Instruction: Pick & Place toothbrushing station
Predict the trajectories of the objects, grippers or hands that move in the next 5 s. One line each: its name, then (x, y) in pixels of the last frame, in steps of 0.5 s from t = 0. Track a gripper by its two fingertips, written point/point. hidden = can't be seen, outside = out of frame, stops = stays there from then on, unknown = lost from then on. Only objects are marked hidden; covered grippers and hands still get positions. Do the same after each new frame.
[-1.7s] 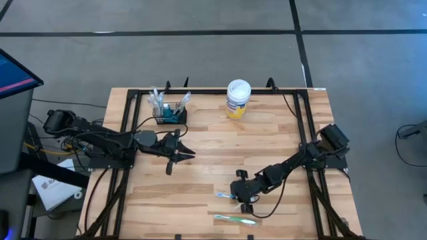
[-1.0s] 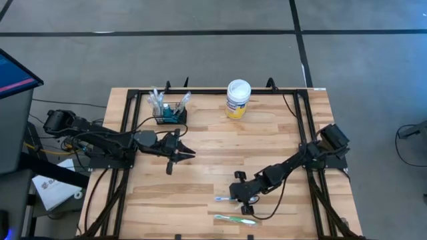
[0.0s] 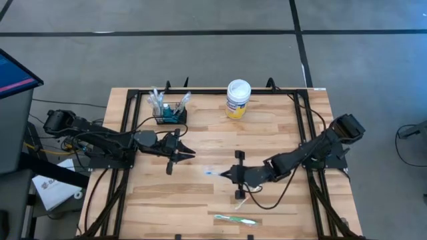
blue toothbrush: (223, 177) (216, 166) (209, 156) (205, 151) (205, 148) (205, 148) (206, 145) (197, 135) (185, 122) (179, 116) (173, 109)
robot's left gripper: (195, 154)/(195, 156) (196, 153)/(195, 155) (196, 148)/(195, 153) (201, 143)/(200, 149) (202, 143)/(201, 150) (201, 146)/(201, 147) (201, 143)/(201, 143) (193, 135)/(193, 135) (180, 120)/(180, 120) (176, 114)/(176, 114) (175, 108)/(175, 108)
robot's right gripper: (221, 174)/(221, 174) (213, 165)/(213, 165) (207, 155)/(207, 155) (206, 148)/(206, 148) (205, 147)/(205, 147) (205, 147)/(205, 147) (206, 144)/(207, 142) (207, 145)/(209, 139) stops

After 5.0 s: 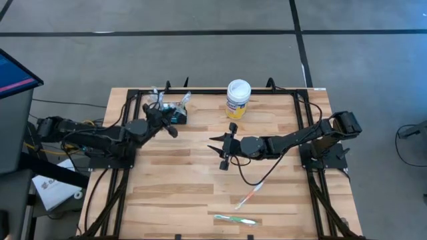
blue toothbrush: (173, 109) (173, 106) (173, 103) (173, 100) (175, 102) (178, 103) (179, 104) stops
robot's left gripper: (175, 108)/(175, 108) (172, 101)/(172, 101) (171, 97)/(171, 97) (171, 95)/(171, 95) (175, 98)/(175, 98) (178, 101)/(178, 101) (179, 104)/(179, 104) (177, 102)/(180, 103) (174, 98)/(179, 102) (184, 116)/(187, 121) (191, 134)/(193, 139)
robot's right gripper: (208, 145)/(209, 139) (208, 145)/(209, 139) (208, 145)/(209, 139) (208, 145)/(209, 139) (208, 145)/(209, 139) (208, 145)/(209, 139) (208, 145)/(210, 139) (208, 145)/(210, 139) (208, 145)/(210, 139) (210, 155)/(211, 149) (225, 179)/(224, 174)

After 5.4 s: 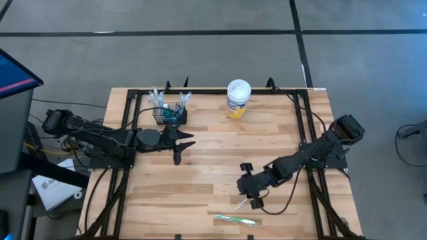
orange and white toothbrush: (250, 195) (250, 195) (250, 195) (250, 195) (248, 196) (243, 191) (233, 181) (222, 171) (219, 163) (216, 155) (213, 147)
robot's right gripper: (239, 193)/(238, 188) (243, 202)/(242, 197) (242, 206)/(241, 200) (242, 206)/(241, 201) (241, 203)/(241, 203) (233, 196)/(233, 196) (222, 182)/(222, 182) (215, 171)/(215, 171) (209, 162)/(209, 162) (208, 154)/(208, 154) (205, 143)/(205, 143)

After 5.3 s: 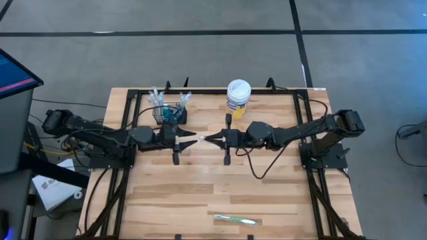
orange and white toothbrush: (211, 141) (210, 139) (209, 138) (208, 137) (207, 137) (197, 130) (186, 120) (180, 110) (175, 103) (178, 102) (179, 105)
robot's left gripper: (196, 134)/(197, 140) (199, 134)/(200, 140) (204, 131)/(205, 138) (205, 134)/(205, 135) (204, 132)/(204, 133) (195, 127)/(196, 127) (185, 114)/(185, 115) (178, 107)/(178, 107) (175, 101)/(175, 101) (179, 100)/(179, 101) (181, 104)/(182, 104)
robot's right gripper: (204, 139)/(204, 139) (203, 133)/(203, 133) (203, 135)/(203, 135) (202, 134)/(202, 134) (203, 131)/(203, 131) (204, 128)/(204, 127) (204, 138)/(205, 132) (204, 144)/(204, 138) stops

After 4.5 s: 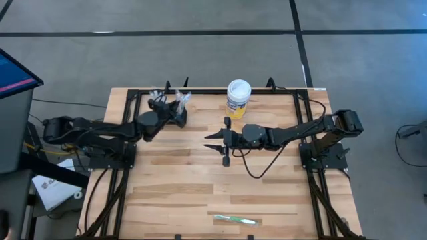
robot's left gripper: (179, 100)/(179, 101) (181, 104)/(182, 104) (178, 108)/(179, 108) (176, 105)/(179, 107) (174, 102)/(179, 106) (176, 111)/(180, 115) (187, 138)/(188, 144) stops
robot's right gripper: (204, 145)/(205, 139) (204, 145)/(205, 139) (204, 145)/(205, 139) (204, 145)/(205, 139) (205, 145)/(205, 139) (206, 151)/(206, 145) (220, 178)/(218, 172) (232, 203)/(230, 198) (229, 216)/(227, 212) (227, 222)/(225, 218) (228, 221)/(227, 217)

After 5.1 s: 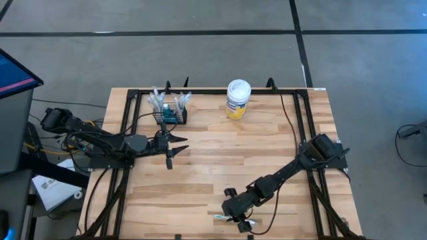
green toothbrush: (236, 219) (234, 221) (233, 218) (224, 209) (215, 200) (209, 186) (203, 171) (198, 155) (196, 150) (195, 146) (194, 145)
robot's right gripper: (228, 221)/(226, 217) (227, 222)/(225, 217) (225, 219)/(225, 218) (219, 217)/(219, 217) (207, 203)/(207, 203) (206, 183)/(206, 183) (202, 165)/(202, 165) (195, 154)/(195, 154) (191, 149)/(191, 149) (190, 144)/(190, 144) (190, 144)/(190, 144)

